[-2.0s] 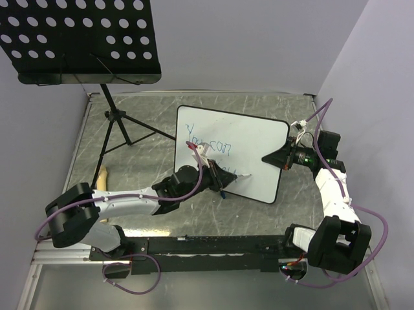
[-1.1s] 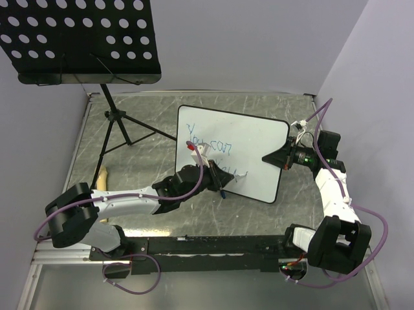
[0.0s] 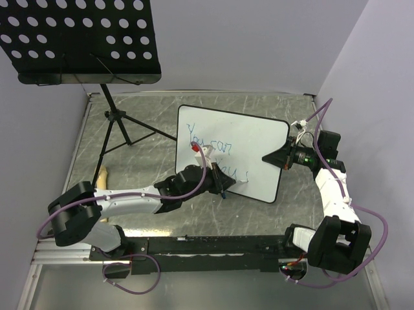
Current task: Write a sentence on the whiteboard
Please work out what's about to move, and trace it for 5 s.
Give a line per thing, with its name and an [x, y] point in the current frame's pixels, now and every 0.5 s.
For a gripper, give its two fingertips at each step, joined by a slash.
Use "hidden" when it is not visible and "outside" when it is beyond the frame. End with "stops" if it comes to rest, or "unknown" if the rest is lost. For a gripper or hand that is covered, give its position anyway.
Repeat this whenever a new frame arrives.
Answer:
white marker pen: [235, 181] [238, 174] [238, 178] [237, 181] [238, 180] [241, 176] [243, 172] [243, 172] [244, 172] [244, 172] [243, 176]
robot's left gripper: [233, 180]/[234, 180] [236, 173]/[238, 173] [236, 174]/[238, 174] [235, 181]/[236, 181] [239, 177]/[240, 178] [241, 172]/[242, 172] [241, 171]/[242, 171] [243, 168]/[244, 169] [243, 170]/[244, 171] [241, 170]/[242, 171] [241, 175]/[243, 175]

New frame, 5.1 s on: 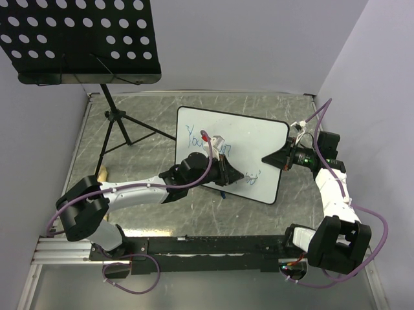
white marker pen: [243, 176] [243, 177] [243, 179] [243, 182] [242, 180] [241, 178] [246, 176] [252, 171] [251, 172] [251, 175] [249, 183]
robot's left gripper: [241, 175]/[243, 175] [241, 175]/[243, 176] [241, 179]/[242, 180] [242, 181]/[243, 181] [241, 176]/[242, 177] [239, 176]/[240, 176] [241, 175]/[242, 176] [250, 168]/[251, 169] [250, 170]/[251, 171] [250, 173]/[251, 173] [248, 180]/[249, 180]

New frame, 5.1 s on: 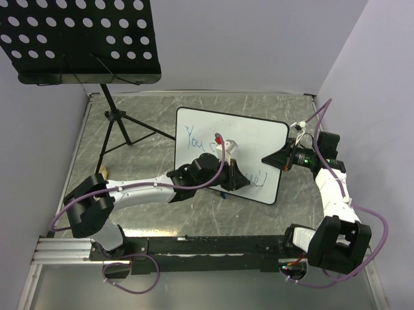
white marker pen: [249, 183] [250, 185] [251, 182] [254, 175] [256, 170] [256, 172] [254, 176] [254, 180] [254, 184] [255, 186] [257, 182]
robot's left gripper: [248, 181]/[249, 181] [248, 183]/[249, 184] [250, 182]/[251, 183] [253, 173]/[254, 173] [255, 169]/[256, 169] [255, 170]/[256, 170] [254, 172]/[255, 172] [251, 178]/[253, 179] [252, 183]/[253, 184] [254, 185]/[255, 185] [255, 181]/[256, 181]

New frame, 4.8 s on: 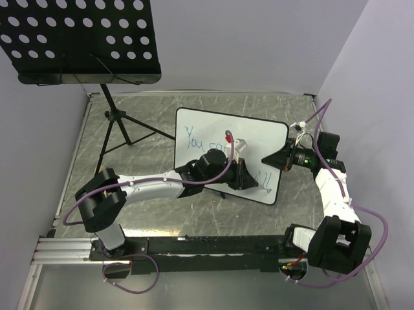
black-framed whiteboard: [230, 154] [230, 155] [230, 156] [231, 156] [243, 145] [257, 132] [255, 133] [241, 136] [243, 119] [251, 116] [260, 115]
white marker pen: [257, 185] [240, 174] [214, 161] [193, 152] [185, 158] [182, 163] [188, 159] [189, 173] [185, 171] stops
robot's left gripper: [256, 183]/[257, 183] [246, 174]/[247, 174] [206, 156]/[207, 157] [191, 150]/[192, 151] [180, 156]/[181, 157] [178, 162]/[179, 163] [184, 158]/[185, 159] [187, 173]/[188, 174] [182, 169]/[183, 170] stops
robot's right gripper: [262, 159]/[262, 159] [262, 159]/[262, 159] [262, 159]/[262, 159] [265, 160]/[265, 160] [279, 146]/[279, 146] [291, 138]/[291, 138] [291, 140]/[291, 140] [274, 149]/[274, 149] [273, 134]/[273, 134] [281, 126]/[281, 126] [284, 129]/[284, 129]

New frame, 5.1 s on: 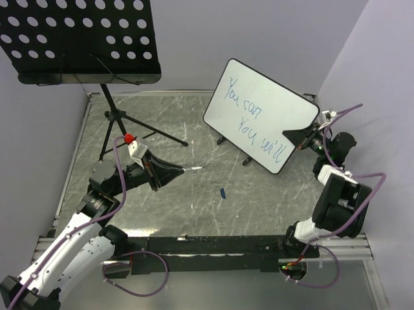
black-framed whiteboard: [261, 115] [264, 119] [263, 121] [264, 124] stops
robot's right gripper: [284, 130]/[284, 130] [285, 133]/[285, 133] [284, 136]/[284, 136] [283, 141]/[284, 141] [283, 144]/[285, 145] [281, 146]/[286, 146] [279, 147]/[289, 147] [282, 150]/[293, 151] [283, 159]/[296, 157] [286, 164]/[300, 162] [279, 175]/[293, 165]

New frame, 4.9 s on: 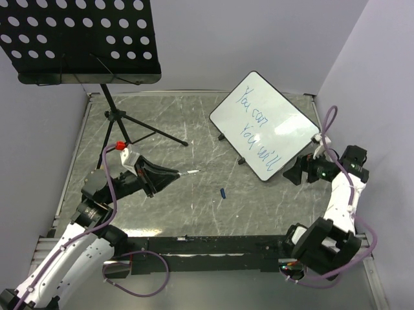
white marker pen: [182, 174] [177, 170] [169, 167] [166, 169] [166, 171] [166, 173] stops
robot's left gripper: [178, 172]/[179, 173] [173, 169]/[173, 170] [164, 166]/[165, 167] [161, 171]/[162, 171] [164, 173]/[164, 174] [161, 173]/[162, 173] [162, 176]/[163, 176] stops
robot's right gripper: [284, 173]/[299, 167] [258, 181]/[269, 164] [233, 186]/[241, 172] [224, 186]/[233, 176] [223, 182]/[228, 168] [223, 189]/[226, 186] [220, 189]/[227, 186] [221, 190]/[227, 187] [222, 190]/[228, 187] [224, 179]/[229, 167] [236, 196]/[227, 185]

